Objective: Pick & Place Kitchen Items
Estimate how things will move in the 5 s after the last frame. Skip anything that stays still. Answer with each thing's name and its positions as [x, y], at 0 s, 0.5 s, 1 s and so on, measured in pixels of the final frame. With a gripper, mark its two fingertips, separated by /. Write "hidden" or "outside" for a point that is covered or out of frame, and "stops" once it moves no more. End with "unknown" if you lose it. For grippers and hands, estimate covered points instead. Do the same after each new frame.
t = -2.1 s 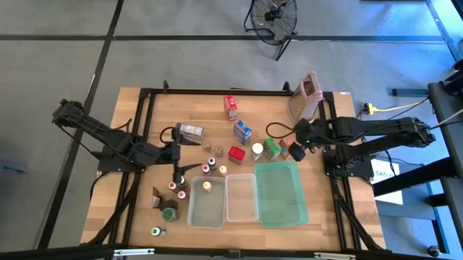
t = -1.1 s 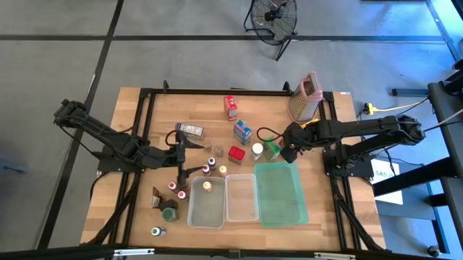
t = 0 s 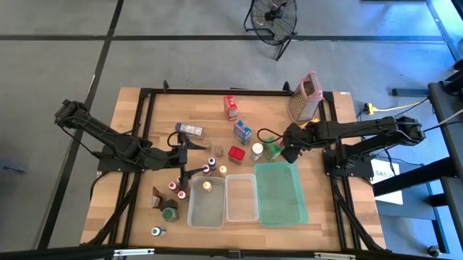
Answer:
orange carton: [286, 147] [289, 146] [295, 152] [280, 173] [274, 172] [268, 171] stops
robot's left gripper: [207, 149]/[208, 168] [207, 149]/[208, 168] [207, 149]/[208, 168] [207, 150]/[208, 168] [208, 153]/[208, 171] [208, 154]/[208, 172] [208, 155]/[208, 173] [208, 155]/[208, 173] [208, 158]/[207, 177] [207, 163]/[204, 181] [205, 165]/[202, 183]
robot's right gripper: [290, 147]/[296, 140] [297, 142]/[300, 138] [305, 155]/[307, 150] [285, 172]/[284, 167] [273, 173]/[272, 168] [269, 172]/[267, 167] [268, 170]/[266, 158] [274, 163]/[274, 150] [272, 147]/[279, 137] [270, 147]/[278, 139] [269, 149]/[276, 141]

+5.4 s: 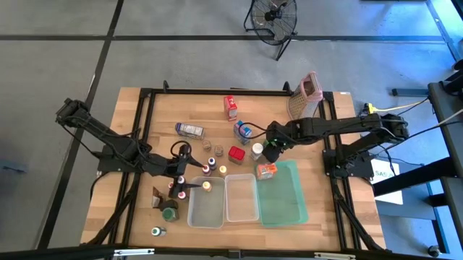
green carton: [272, 149] [272, 148] [272, 148] [274, 146] [285, 145] [294, 167] [292, 185] [277, 180] [273, 182] [270, 183] [269, 183]
robot's right gripper: [269, 150]/[276, 142] [269, 150]/[276, 142] [270, 147]/[275, 141] [275, 144]/[278, 140] [291, 138]/[294, 133] [303, 166]/[304, 160] [296, 182]/[296, 176] [278, 181]/[277, 175] [272, 183]/[270, 177] [269, 181]/[267, 176] [269, 184]/[266, 174]

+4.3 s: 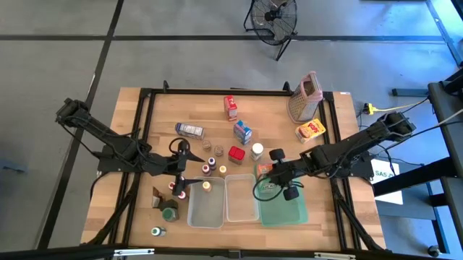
robot's right gripper: [269, 181]/[268, 176] [268, 183]/[266, 175] [270, 185]/[266, 172] [276, 182]/[272, 168] [267, 156]/[268, 142] [259, 148]/[262, 136] [257, 149]/[260, 138] stops

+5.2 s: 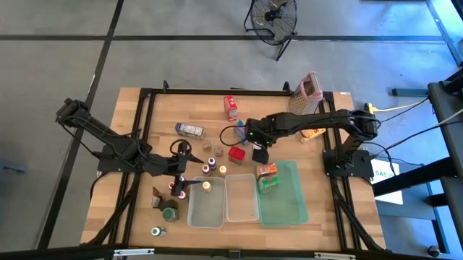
white-capped jar: [257, 151] [257, 151] [257, 151] hidden hidden hidden hidden hidden hidden [235, 183] [235, 181]
robot's right gripper: [257, 154]/[260, 140] [257, 156]/[260, 142] [257, 155]/[259, 145] [259, 154]/[260, 145] [262, 148]/[263, 139] [262, 160]/[261, 149] [254, 185]/[249, 175] [241, 188]/[239, 178] [235, 187]/[234, 177] [235, 186]/[235, 176] [233, 186]/[233, 172]

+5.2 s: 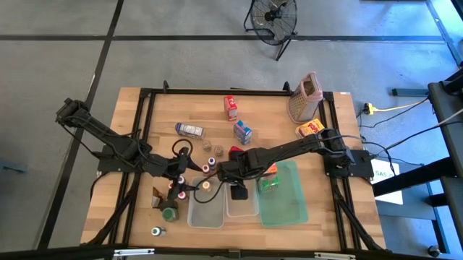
robot's left gripper: [203, 172]/[199, 189] [203, 174]/[199, 191] [203, 167]/[200, 184] [207, 142]/[204, 160] [207, 131]/[204, 146] [210, 138]/[205, 152] stops
robot's right gripper: [233, 187]/[232, 171] [234, 185]/[233, 168] [244, 179]/[244, 161] [254, 197]/[255, 177] [255, 201]/[258, 181] stops

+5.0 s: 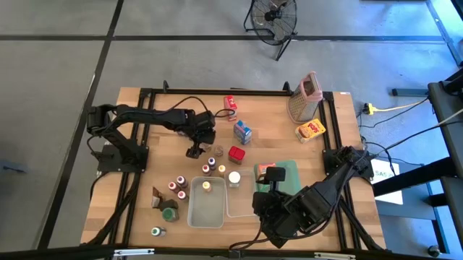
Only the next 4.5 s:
robot's left gripper: [210, 139]/[205, 152] [210, 140]/[205, 153] [210, 143]/[206, 155] [212, 143]/[208, 154] [212, 145]/[209, 152] [209, 136]/[206, 144] [208, 143]/[205, 153] [233, 189]/[228, 199] [243, 189]/[241, 198] [244, 192]/[242, 201]
robot's right gripper: [255, 201]/[257, 181] [254, 199]/[257, 179] [254, 199]/[257, 179] [254, 199]/[257, 179] [254, 199]/[257, 179] [254, 199]/[257, 179] [258, 189]/[261, 168] [273, 172]/[277, 149] [272, 176]/[275, 154] [272, 176]/[275, 154]

